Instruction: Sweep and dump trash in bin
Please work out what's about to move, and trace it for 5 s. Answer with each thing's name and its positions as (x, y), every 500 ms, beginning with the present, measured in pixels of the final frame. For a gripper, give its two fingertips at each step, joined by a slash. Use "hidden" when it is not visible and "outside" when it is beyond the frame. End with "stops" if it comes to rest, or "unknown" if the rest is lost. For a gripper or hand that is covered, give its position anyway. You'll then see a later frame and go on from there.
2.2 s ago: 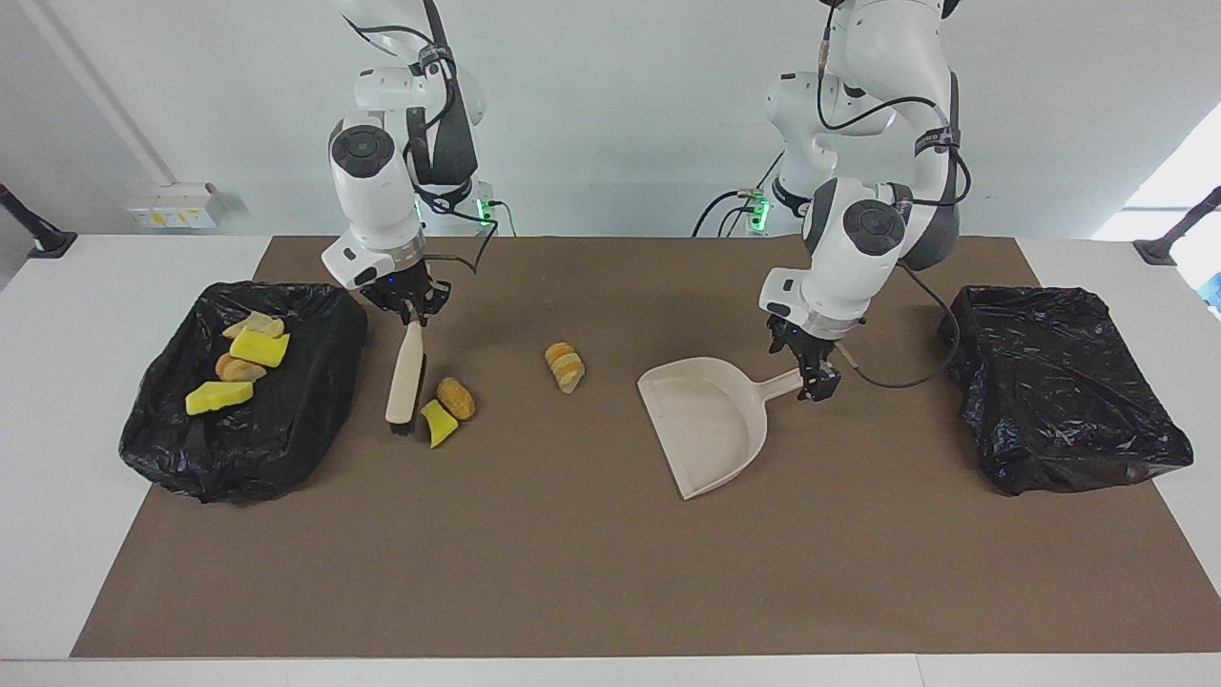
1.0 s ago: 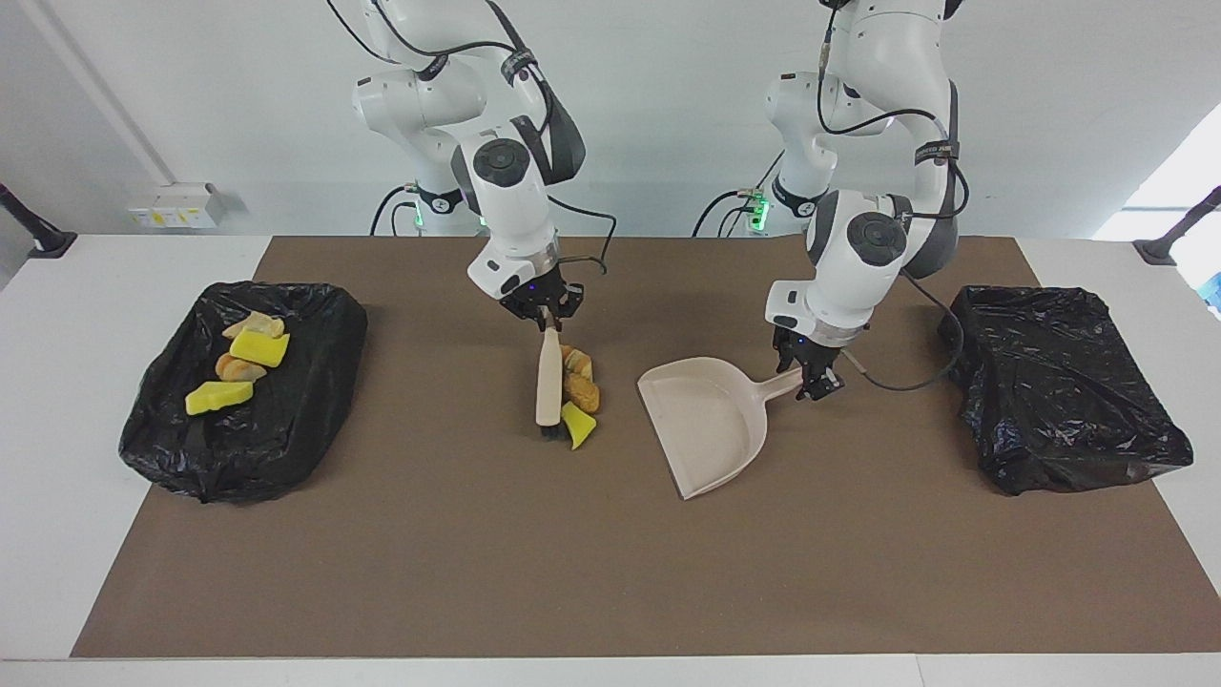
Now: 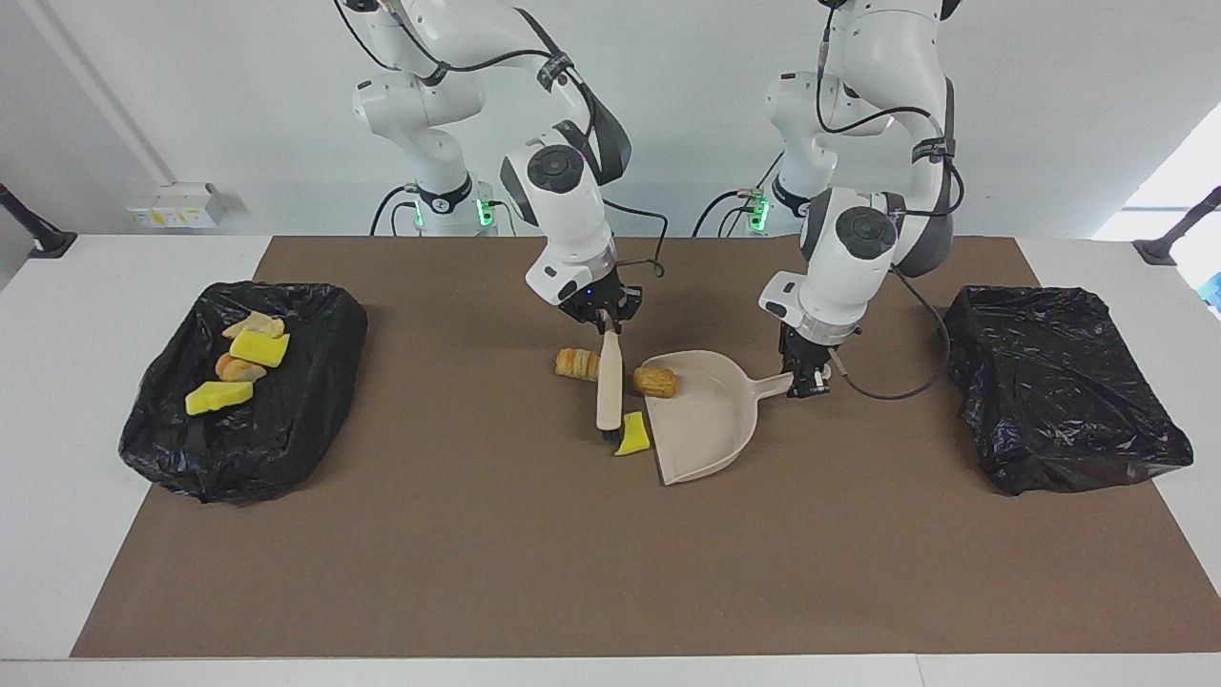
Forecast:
beige hand brush: (610, 384) (665, 361) (620, 346) (543, 336) (547, 329) (586, 330) (650, 330) (676, 332) (638, 318) (622, 291) (640, 279)
beige dustpan: (700, 408) (696, 405) (696, 405) (676, 393) (674, 390) (677, 389) (679, 392) (687, 403) (703, 422) (748, 442) (846, 435)
yellow sponge piece: (632, 433) (675, 420) (700, 414) (681, 403) (679, 398) (681, 399) (684, 400) (694, 409) (714, 424) (761, 446) (858, 437)
brown oval nugget: (654, 380) (664, 376) (664, 376) (649, 359) (647, 356) (650, 357) (676, 363) (686, 376) (690, 387) (723, 407) (809, 403)
striped bread piece: (580, 365) (580, 365) (580, 365) (580, 365) (580, 365) (602, 365) (637, 361) (654, 387) (667, 412) (713, 445) (808, 443)
robot's left gripper: (787, 380)/(793, 396) (781, 379)/(787, 394) (781, 379)/(787, 394) (763, 371)/(767, 387) (761, 368)/(766, 384) (763, 369)/(767, 384) (765, 368)/(770, 383) (768, 368)/(776, 382) (771, 367)/(783, 381) (801, 370)/(816, 382) (879, 348)/(898, 358)
robot's right gripper: (603, 332)/(617, 331) (647, 309)/(661, 306) (608, 290)/(622, 288) (547, 283)/(561, 285) (553, 278)/(565, 281) (581, 282)/(594, 281) (640, 278)/(653, 275) (664, 277)/(678, 273) (623, 265)/(637, 262) (609, 243)/(623, 242) (632, 237)/(645, 236)

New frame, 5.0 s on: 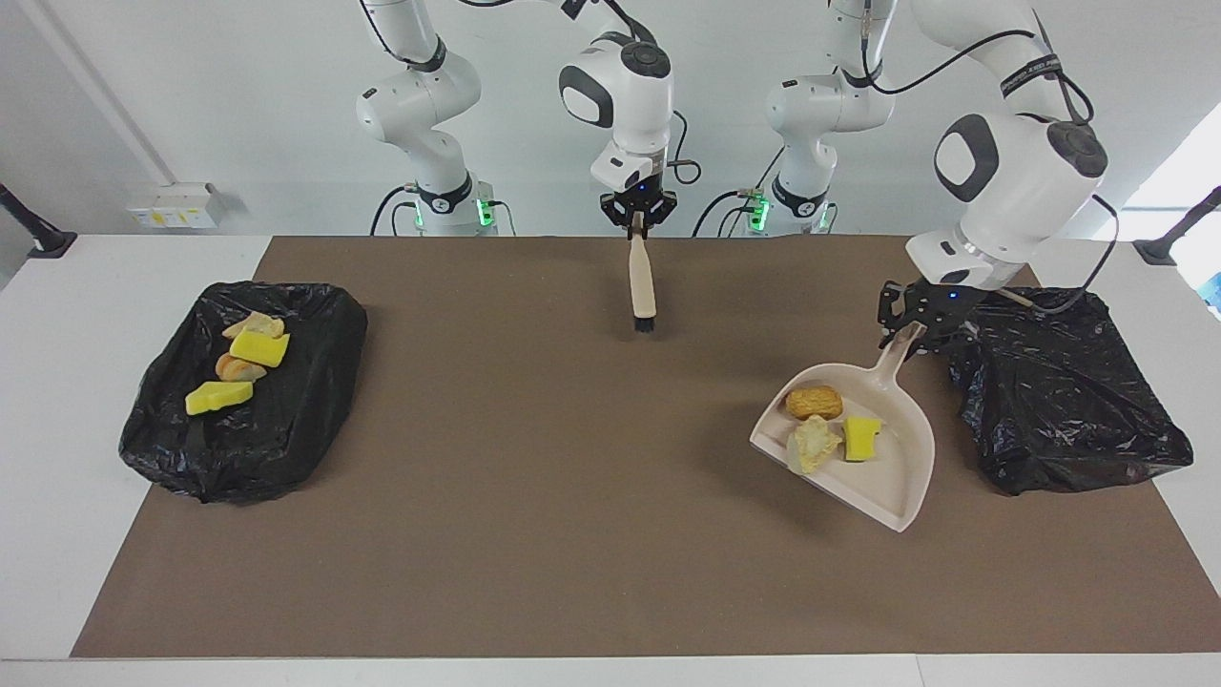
beige dustpan: (851, 435) (984, 407) (1071, 367) (1121, 340) (1152, 330) (1164, 335) (1173, 339) (1155, 351) (1094, 385) (939, 419) (775, 451)
yellow sponge piece: (862, 437) (988, 408) (1076, 367) (1131, 343) (1153, 338) (1125, 362) (1101, 380) (1089, 380) hidden hidden (1089, 380)
brown oval nugget: (813, 403) (936, 372) (1023, 331) (1078, 306) (1083, 313) (1062, 336) (1053, 349) (1053, 349) hidden hidden (1053, 349)
striped bread piece: (813, 443) (942, 414) (1027, 372) (1072, 344) (1048, 343) (1024, 345) (1021, 342) (1021, 342) hidden hidden (1021, 342)
robot's left gripper: (883, 347)/(902, 357) (1003, 318)/(1023, 329) (1112, 260)/(1133, 270) (1217, 236)/outside outside outside outside outside (1144, 272)/(1175, 281) (931, 314)/(955, 321) (760, 342)/(781, 345)
robot's right gripper: (632, 237)/(644, 237) (638, 252)/(650, 251) (632, 252)/(656, 251) (612, 235)/(660, 236) (559, 228)/(614, 224) (465, 238)/(526, 225) (363, 247)/(431, 239) (302, 246)/(371, 246) (282, 235)/(352, 237) (274, 233)/(343, 235) (270, 232)/(338, 235)

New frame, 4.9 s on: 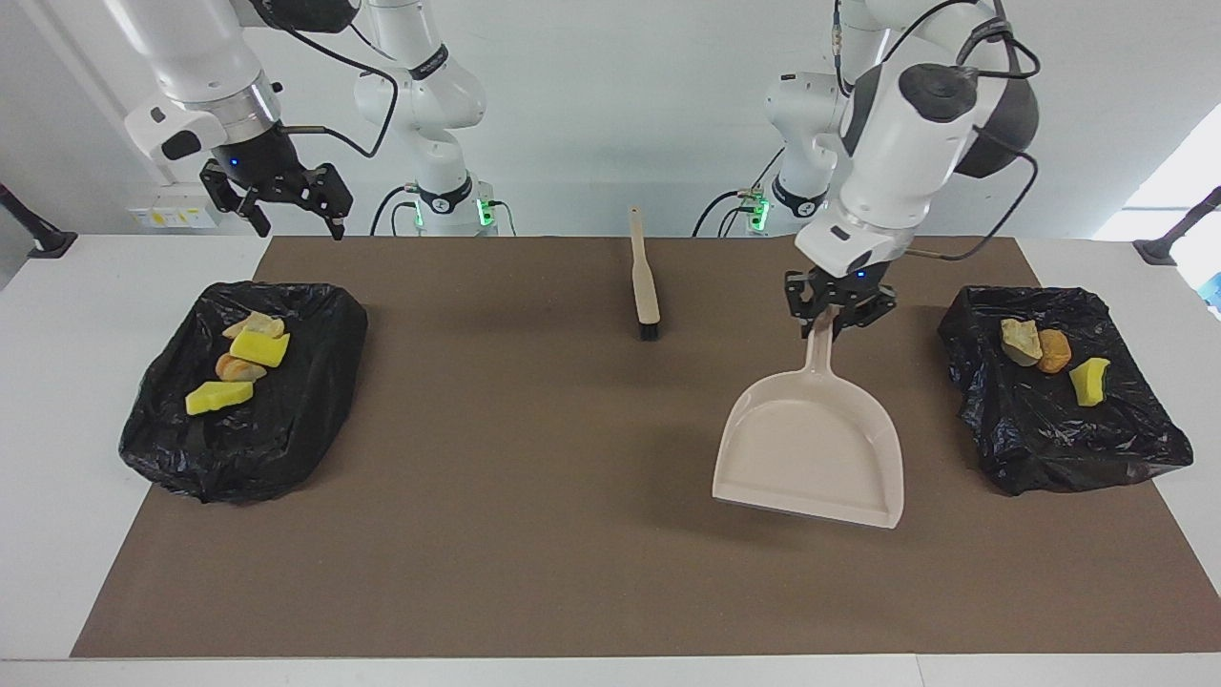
beige dustpan: (811, 443) (664, 475) stops
robot's left gripper: (803, 335)/(825, 338) (664, 377)/(683, 380) (649, 385)/(667, 386) (647, 385)/(671, 385) (650, 383)/(703, 381) (758, 366)/(816, 366) (858, 333)/(921, 338) (910, 262)/(977, 267) (926, 253)/(997, 257) (930, 253)/(999, 256) (930, 237)/(999, 240)

